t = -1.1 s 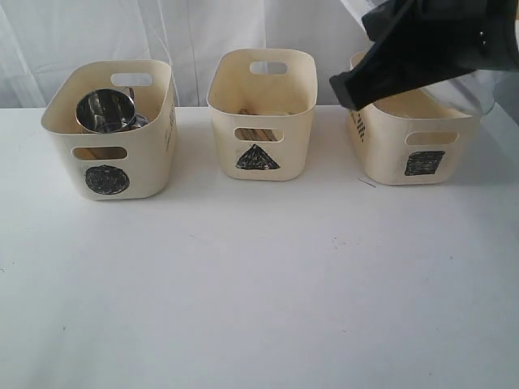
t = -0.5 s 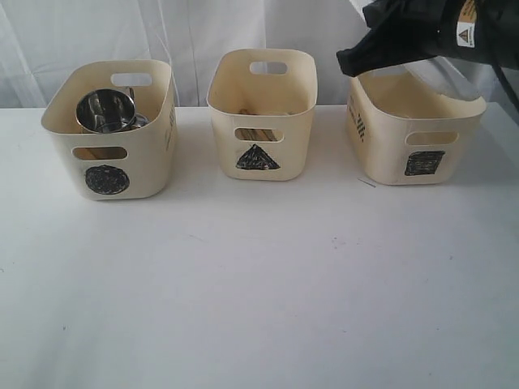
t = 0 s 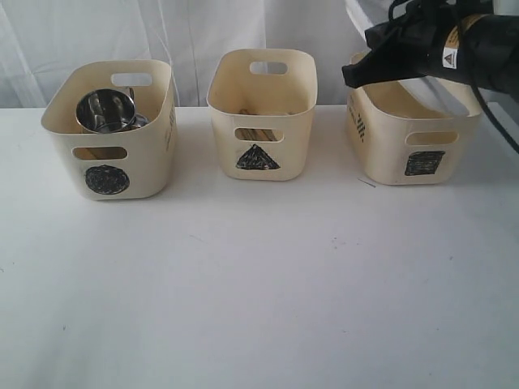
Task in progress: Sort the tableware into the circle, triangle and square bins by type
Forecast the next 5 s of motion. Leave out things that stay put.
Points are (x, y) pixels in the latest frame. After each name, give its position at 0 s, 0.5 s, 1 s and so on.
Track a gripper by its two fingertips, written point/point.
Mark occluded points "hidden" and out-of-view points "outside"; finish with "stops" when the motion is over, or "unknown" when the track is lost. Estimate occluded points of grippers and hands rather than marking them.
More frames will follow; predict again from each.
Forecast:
white square plate: (405, 53) (397, 61) (398, 71) (400, 80) (398, 91) (387, 109) stops
robot's right gripper: (370, 36)/(373, 34) (360, 45)/(362, 44) (373, 58)/(375, 57) (373, 59)/(375, 59) (370, 64)/(376, 62) (368, 32)/(393, 26) outside (497, 30)/(497, 30) outside outside outside

